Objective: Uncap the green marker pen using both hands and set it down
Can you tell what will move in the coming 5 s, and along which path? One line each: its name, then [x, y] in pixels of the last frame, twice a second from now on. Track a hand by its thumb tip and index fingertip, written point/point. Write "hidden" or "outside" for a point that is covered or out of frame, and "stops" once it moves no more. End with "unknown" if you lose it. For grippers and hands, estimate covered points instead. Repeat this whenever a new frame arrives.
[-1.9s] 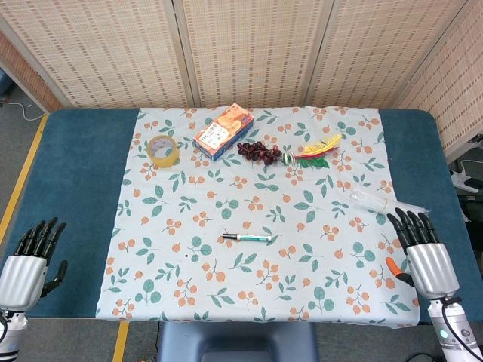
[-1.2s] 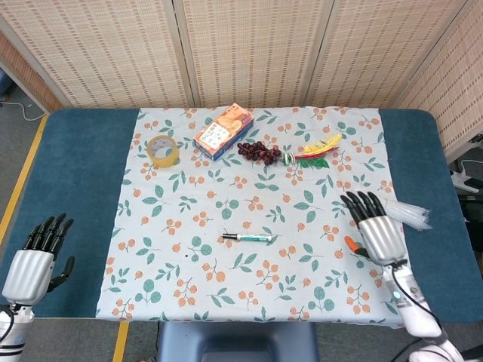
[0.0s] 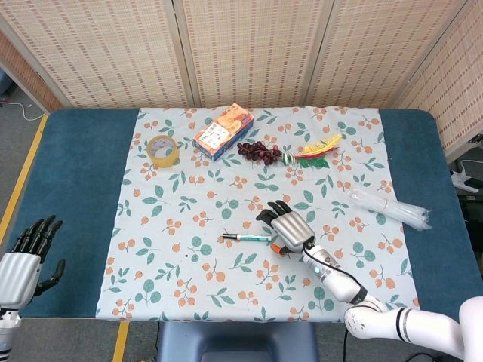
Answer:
green marker pen: [249, 238] [249, 238] [249, 238] [250, 240] [250, 244] [249, 241] [256, 232] [258, 220] [247, 209] [229, 207] [217, 210]
black marker cap: [229, 236] [229, 236] [229, 236] [230, 239] [231, 250] [230, 245] [236, 235] [237, 222] [225, 211] [206, 209] [194, 213]
left robot hand: [63, 261]/[61, 222] [63, 262]/[63, 223] [63, 263]/[63, 224] [63, 264]/[63, 225] [62, 265]/[61, 225] [61, 264]/[60, 224] [67, 264]/[67, 224] [86, 255]/[91, 217] [123, 236]/[133, 205] [151, 228]/[163, 203] [165, 228]/[176, 205]
right robot hand: [272, 246]/[257, 219] [267, 248]/[255, 228] [264, 248]/[250, 231] [261, 248]/[249, 234] [260, 248]/[249, 236] [259, 246]/[250, 236] [264, 237]/[257, 227] [264, 224]/[260, 214] [252, 213]/[248, 203] [233, 211]/[230, 202] [222, 215]/[218, 205]

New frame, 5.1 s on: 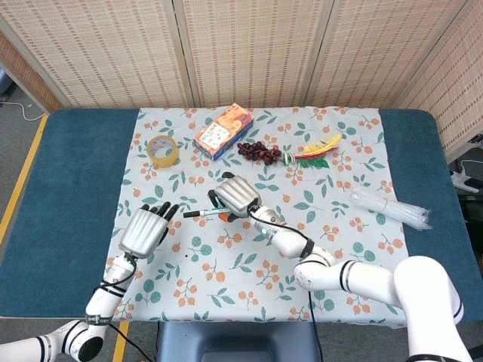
green marker pen: [214, 211] [206, 211] [203, 212] [206, 214] [208, 215] [208, 214] [208, 214] [209, 215] [213, 217] [221, 220] [237, 232]
black marker cap: [192, 214] [183, 213] [180, 213] [183, 215] [185, 216] [184, 216] [185, 215] [186, 216] [185, 219] [173, 217] [167, 241]
left robot hand: [168, 228]/[178, 206] [179, 223]/[186, 204] [183, 220]/[189, 207] [182, 220]/[187, 206] [181, 219]/[186, 205] [181, 219]/[185, 205] [182, 219]/[185, 205] [183, 220]/[186, 208] [182, 222]/[186, 211] [170, 221]/[172, 209] [164, 244]/[167, 233]
right robot hand: [220, 216]/[216, 206] [211, 216]/[208, 207] [207, 216]/[204, 207] [210, 219]/[208, 209] [212, 219]/[210, 210] [212, 219]/[209, 209] [212, 219]/[210, 209] [213, 220]/[211, 210] [215, 221]/[213, 212] [224, 225]/[221, 216] [241, 236]/[238, 227]

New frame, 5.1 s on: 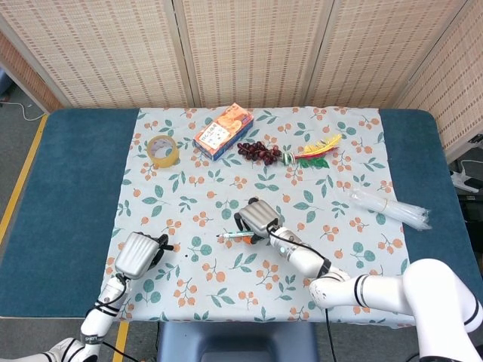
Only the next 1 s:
green marker pen: [241, 235] [244, 247] [244, 247]
black marker cap: [166, 247] [178, 256] [178, 256]
left robot hand: [163, 250]/[166, 239] [163, 253]/[174, 231] [134, 245]/[143, 216]
right robot hand: [244, 238]/[241, 229] [251, 245]/[231, 217] [272, 241]/[254, 204]

